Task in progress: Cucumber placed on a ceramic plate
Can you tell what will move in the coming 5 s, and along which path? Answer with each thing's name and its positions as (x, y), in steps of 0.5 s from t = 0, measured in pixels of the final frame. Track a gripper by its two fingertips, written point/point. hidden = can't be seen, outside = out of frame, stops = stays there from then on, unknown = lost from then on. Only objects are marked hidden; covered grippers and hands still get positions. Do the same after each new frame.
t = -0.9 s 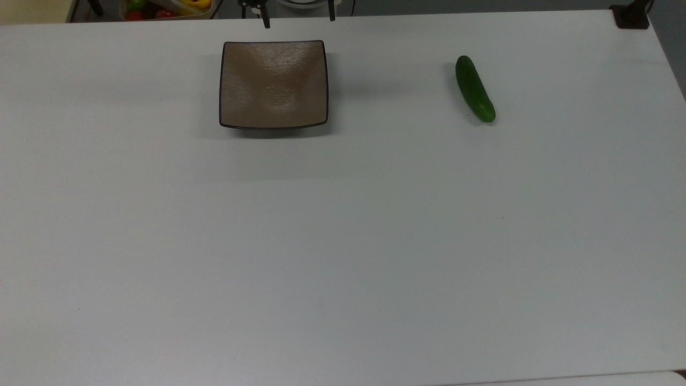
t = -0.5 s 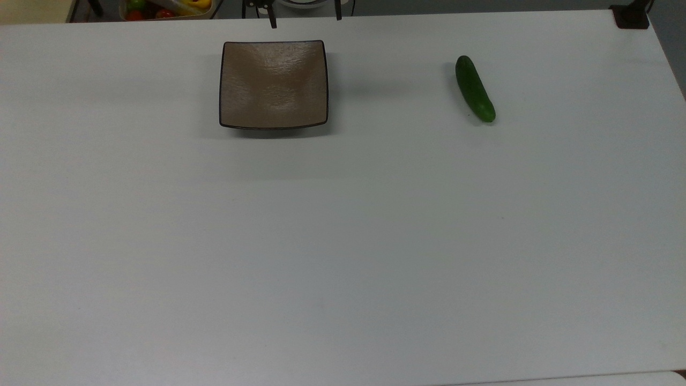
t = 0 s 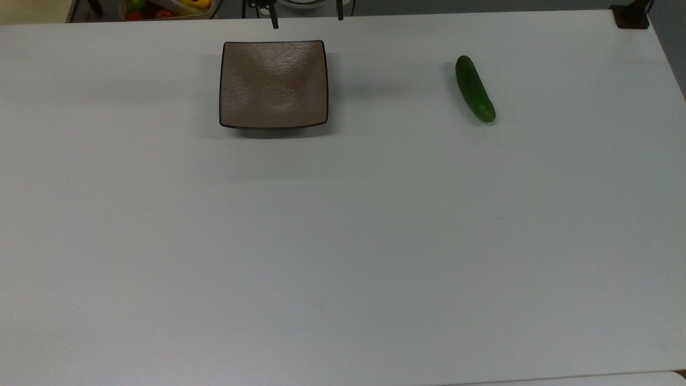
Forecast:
green cucumber: (475, 89) (475, 89) (475, 89) (475, 89) (475, 89) (475, 89) (475, 89) (475, 89) (476, 85) (455, 32) (418, 0)
gripper: (279, 23)/(338, 17) (294, 28)/(352, 20) (362, 26)/(417, 13) (437, 23)/(487, 8) (461, 67)/(505, 58) (453, 85)/(492, 76) (453, 95)/(490, 86) (461, 96)/(477, 92) (461, 93)/(478, 89) (443, 45)/(463, 43) outside

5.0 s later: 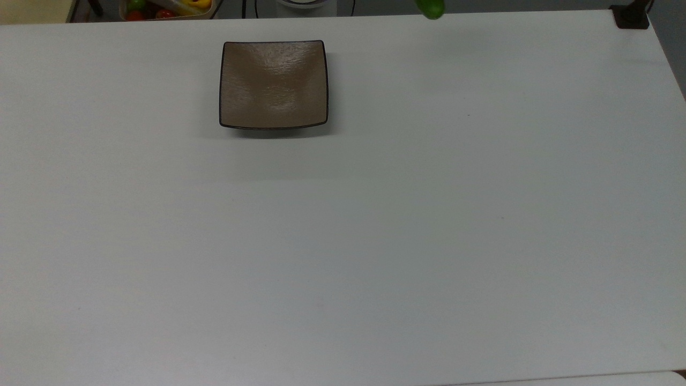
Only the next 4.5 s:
green cucumber: (421, 0) (358, 2) (295, 22) (283, 71) (275, 97) stops
gripper: outside (345, 3)/(368, 1) (282, 24)/(304, 22) (261, 75)/(280, 74) (262, 102)/(282, 101) (243, 98)/(287, 95) (242, 51)/(293, 52) outside outside (233, 19)/(295, 15)

